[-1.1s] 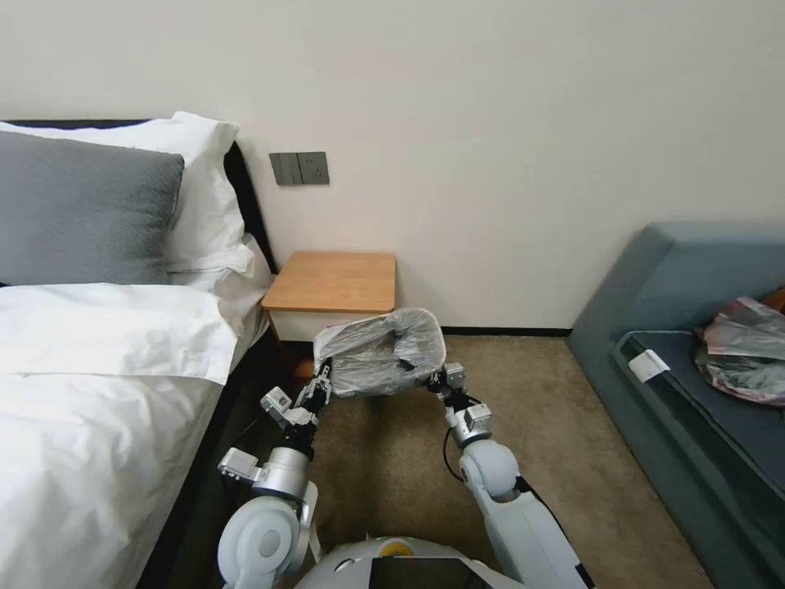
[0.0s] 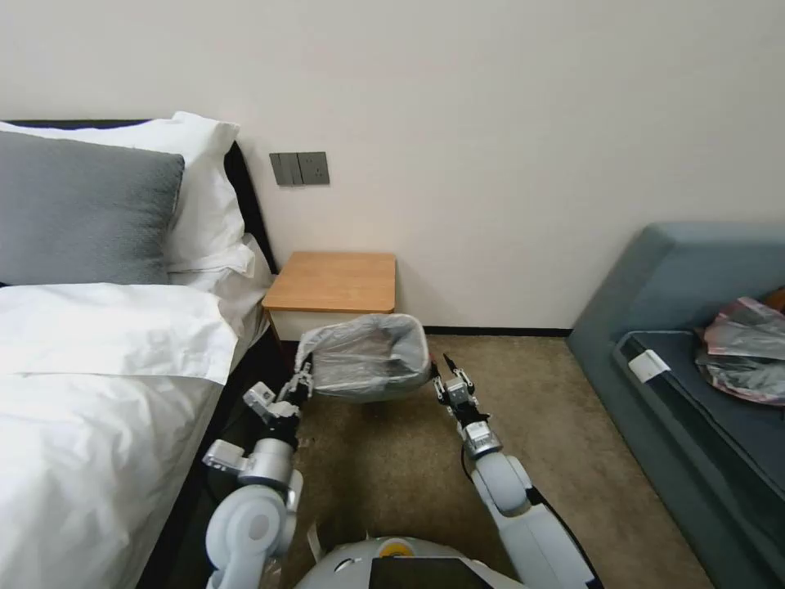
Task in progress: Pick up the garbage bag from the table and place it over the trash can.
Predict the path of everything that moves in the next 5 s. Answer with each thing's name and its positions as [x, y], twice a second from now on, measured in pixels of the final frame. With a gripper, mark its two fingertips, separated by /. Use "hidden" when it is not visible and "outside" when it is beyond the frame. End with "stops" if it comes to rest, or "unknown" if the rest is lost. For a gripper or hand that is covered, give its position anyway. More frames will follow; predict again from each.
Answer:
translucent gray garbage bag: [365, 356] [351, 361] [348, 356] [359, 382] [366, 385] [372, 388] [380, 392] [385, 393] [377, 395] [373, 402] [380, 415]
pale green trash can: [364, 360] [346, 363] [345, 360] [359, 385] [365, 389] [371, 392] [377, 397] [382, 398] [374, 399] [369, 407] [375, 421]
robot's left gripper: [308, 356]/[310, 353] [284, 358]/[286, 355] [287, 359]/[290, 356] [308, 371]/[312, 370] [320, 373]/[325, 372] [325, 368]/[330, 368] [335, 370]/[340, 370] [342, 368]/[347, 368] [333, 372]/[339, 372] [324, 390]/[328, 389] [331, 404]/[335, 402]
robot's right gripper: [443, 357]/[433, 361] [461, 355]/[430, 368] [453, 356]/[416, 369] [465, 302]/[418, 328] [401, 335]/[388, 352] [380, 370]/[379, 370] [361, 392]/[360, 392] [358, 388]/[358, 389] [359, 390]/[359, 390] [392, 368]/[392, 369] [465, 337]/[446, 342]

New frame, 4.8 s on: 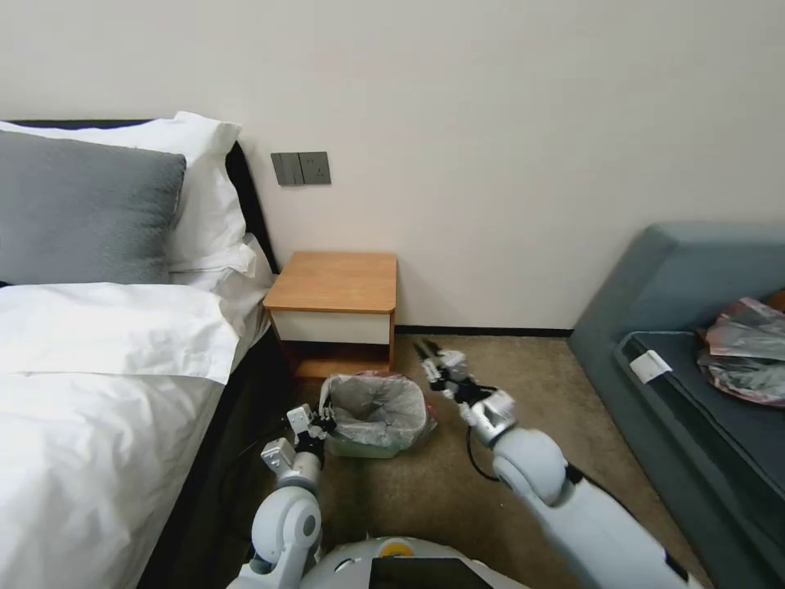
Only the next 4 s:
translucent gray garbage bag: [377, 411] [385, 420] [394, 429] stops
pale green trash can: [372, 417] [380, 426] [389, 436] stops
robot's left gripper: [326, 398]/[329, 396] [335, 407]/[339, 406] [344, 415]/[348, 414] [346, 418]/[350, 416] [347, 413]/[353, 411] [338, 414]/[360, 405] [310, 396]/[346, 391] [283, 385]/[322, 384] [287, 383]/[325, 382]
robot's right gripper: [426, 340]/[418, 344] [503, 331]/[470, 332] [507, 328]/[466, 329] [503, 326]/[462, 327] [494, 329]/[453, 332] [479, 336]/[439, 340] [474, 346]/[434, 349] [477, 370]/[436, 374] [500, 375]/[458, 377]

